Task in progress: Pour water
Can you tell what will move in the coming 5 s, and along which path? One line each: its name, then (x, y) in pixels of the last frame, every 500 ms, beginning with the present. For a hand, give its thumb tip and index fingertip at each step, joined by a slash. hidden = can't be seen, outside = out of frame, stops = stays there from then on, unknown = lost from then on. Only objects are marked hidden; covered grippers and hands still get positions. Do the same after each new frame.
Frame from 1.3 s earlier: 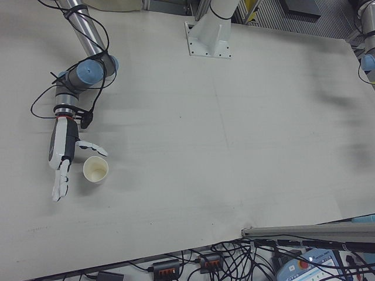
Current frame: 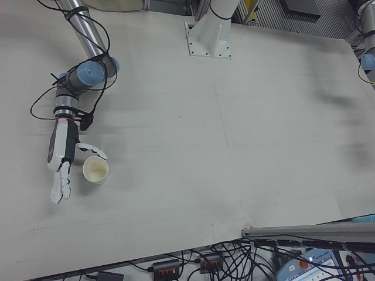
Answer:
white paper cup: (96, 170) (94, 172) (97, 172) (99, 171) (103, 168) (108, 165) (116, 162) (126, 158) (160, 140) (197, 120) (227, 103)
left robot hand: (107, 158)/(67, 197) (105, 160)/(66, 199) (110, 162)/(76, 201) (115, 162)/(86, 201) (120, 160)/(97, 193) (126, 157)/(109, 185) (135, 151)/(119, 179) (146, 143)/(128, 175) (182, 127)/(169, 158) (220, 109)/(212, 141) (254, 94)/(252, 125)

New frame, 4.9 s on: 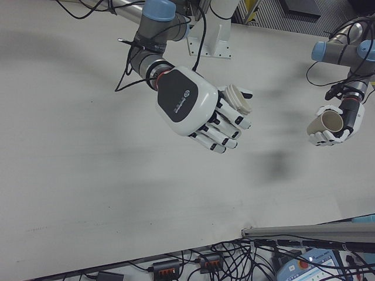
white paper cup: (227, 103) hidden hidden hidden hidden (253, 108) (211, 126) (169, 145) (137, 160) (142, 161) (148, 162)
brown paper cup: (325, 124) hidden hidden hidden hidden hidden hidden hidden (350, 132) hidden hidden
left robot hand: (252, 95)/(248, 126) (265, 92)/(268, 118) (278, 89)/(287, 111) (283, 87)/(296, 107) (286, 86)/(301, 103) (282, 86)/(297, 103) (248, 92)/(255, 117) (214, 98)/(213, 130) (179, 103)/(168, 142) (138, 105)/(113, 148) (110, 108)/(75, 153)
right robot hand: (317, 114)/(323, 133) (292, 108)/(298, 128) (267, 101)/(272, 123) (260, 100)/(263, 120) (260, 100)/(262, 118) (265, 102)/(268, 118) (293, 110)/(298, 127) (321, 117)/(329, 135) (342, 124)/(353, 142) outside outside

